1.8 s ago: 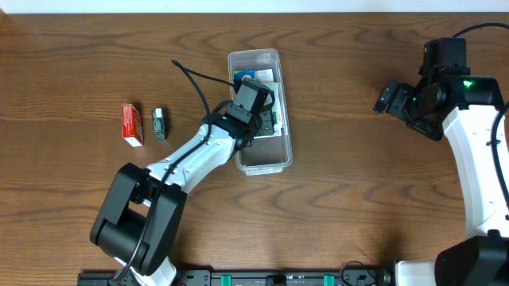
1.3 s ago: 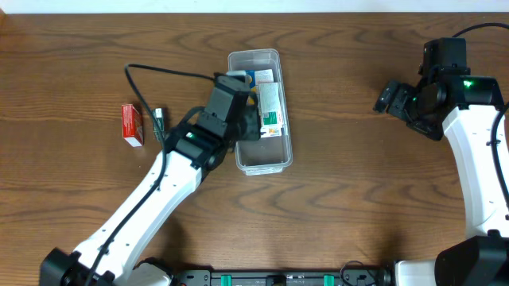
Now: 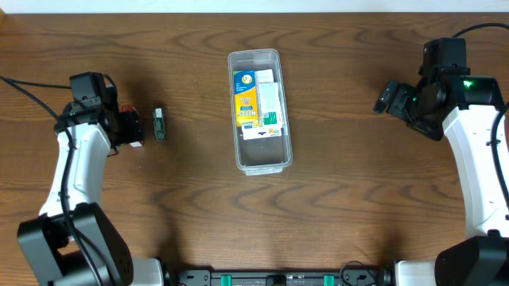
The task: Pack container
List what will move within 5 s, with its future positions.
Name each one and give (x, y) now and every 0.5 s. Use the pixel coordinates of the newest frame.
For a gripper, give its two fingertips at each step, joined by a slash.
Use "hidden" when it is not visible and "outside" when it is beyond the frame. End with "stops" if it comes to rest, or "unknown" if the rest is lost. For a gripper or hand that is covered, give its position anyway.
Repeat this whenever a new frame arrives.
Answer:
red and white box: (132, 125) (131, 125) (130, 125) (129, 122) (128, 107) (174, 100) (223, 111) (254, 130) (269, 139) (271, 142) (265, 148)
robot's left gripper: (103, 132)/(133, 126) (106, 129)/(135, 126) (115, 126)/(128, 125) (121, 126)/(127, 125) (112, 114)/(116, 113) (168, 104)/(171, 103) (234, 136)/(237, 136) (252, 147)/(256, 146) (264, 147)/(269, 146) (264, 144)/(271, 143) (247, 149)/(273, 145)

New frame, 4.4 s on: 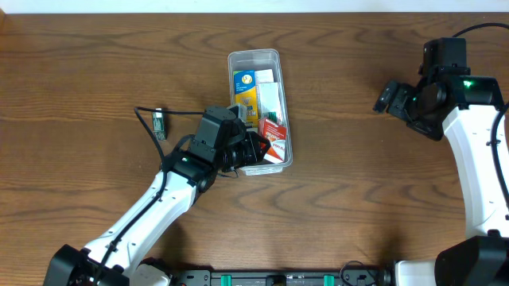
small dark green box: (160, 124) (160, 124) (160, 124) (160, 124) hidden (160, 124) (160, 124) (160, 124) hidden hidden (197, 126)
robot's left gripper: (264, 145)/(271, 144) (248, 149)/(273, 145) (245, 144)/(267, 141) (254, 146)/(255, 146) (187, 127)/(195, 125) (139, 127)/(168, 122) (138, 126)/(167, 123) (143, 120)/(161, 119) (145, 123)/(163, 121) (150, 120)/(158, 120) (173, 120)/(181, 121)

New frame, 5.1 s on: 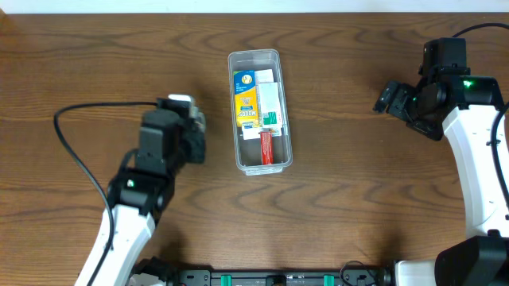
red and white box: (266, 148) (267, 147) (281, 142) (281, 142) (282, 142) (285, 140) (281, 142) stops
small dark green box: (197, 126) (238, 133) (253, 133) (259, 135) (265, 139) (270, 147) (266, 149) stops
robot's left gripper: (188, 124)/(195, 125) (232, 137)/(238, 138) (248, 135)/(253, 136) (250, 134)/(255, 134) (256, 136)/(268, 137) (251, 128)/(267, 129) (189, 144)/(214, 143) (113, 165)/(149, 147) (106, 171)/(145, 149) (106, 171)/(145, 149) (97, 178)/(137, 154)

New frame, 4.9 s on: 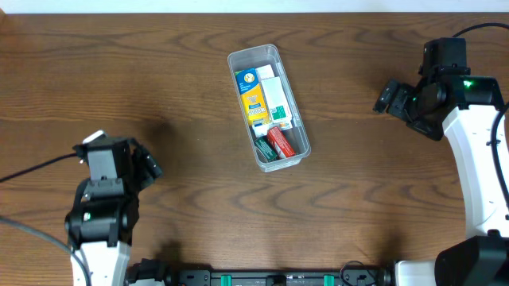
robot's left gripper: (102, 177)/(141, 154) (93, 179)/(133, 158) (117, 188)/(154, 172) stops
robot's right gripper: (380, 104)/(418, 124) (380, 104)/(418, 124) (380, 104)/(418, 124) (380, 104)/(418, 124) (380, 104)/(418, 124) (391, 104)/(432, 123) (409, 124)/(457, 137) (393, 176)/(435, 188) (386, 177)/(426, 188) stops

